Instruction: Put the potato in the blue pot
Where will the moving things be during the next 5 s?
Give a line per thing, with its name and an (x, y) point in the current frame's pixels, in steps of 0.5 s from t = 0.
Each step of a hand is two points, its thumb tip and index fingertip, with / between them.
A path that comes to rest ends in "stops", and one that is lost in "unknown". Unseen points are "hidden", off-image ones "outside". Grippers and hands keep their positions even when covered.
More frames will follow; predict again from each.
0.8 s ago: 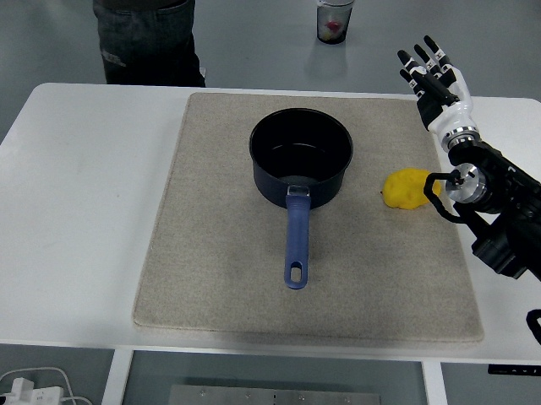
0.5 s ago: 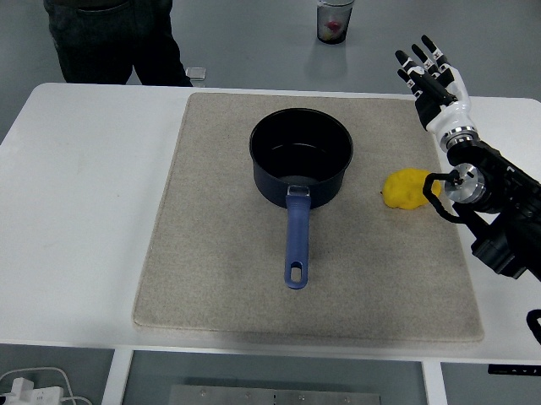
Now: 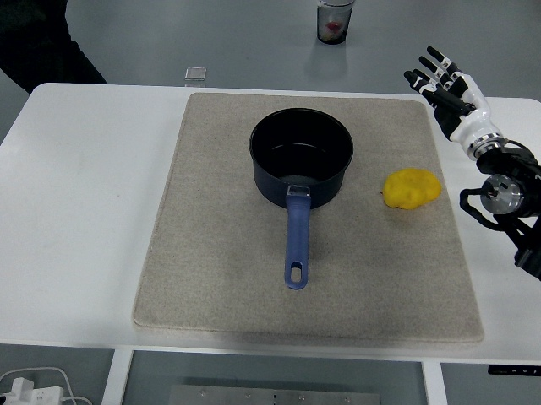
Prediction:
yellow potato: (412, 188) (412, 188) (412, 188) (412, 188) (412, 188) (412, 188) (413, 193) (413, 195) (413, 194) (420, 171) (416, 94)
black and white robot hand: (407, 74)/(429, 49) (429, 127)/(431, 83) (434, 173)/(421, 121) (418, 196)/(399, 150) (406, 203)/(386, 160) (397, 204)/(378, 165) (396, 205)/(385, 176) (393, 208)/(380, 183) (392, 208)/(382, 183) (398, 183)/(388, 159) (392, 106)/(382, 81)

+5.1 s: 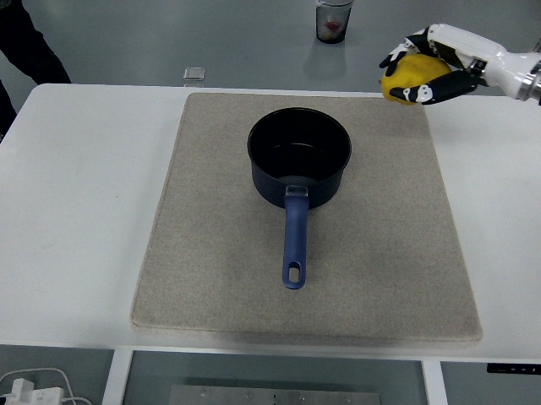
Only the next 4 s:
yellow potato: (414, 79) (338, 130) (316, 145) (311, 150) stops
black and white robot hand: (391, 91)/(380, 66) (316, 77)/(306, 68) (297, 83)/(282, 77) (295, 86)/(280, 81) (301, 80)/(284, 64) (325, 49)/(334, 21) (350, 42)/(376, 18) (376, 36)/(401, 24) (416, 21)/(439, 14)

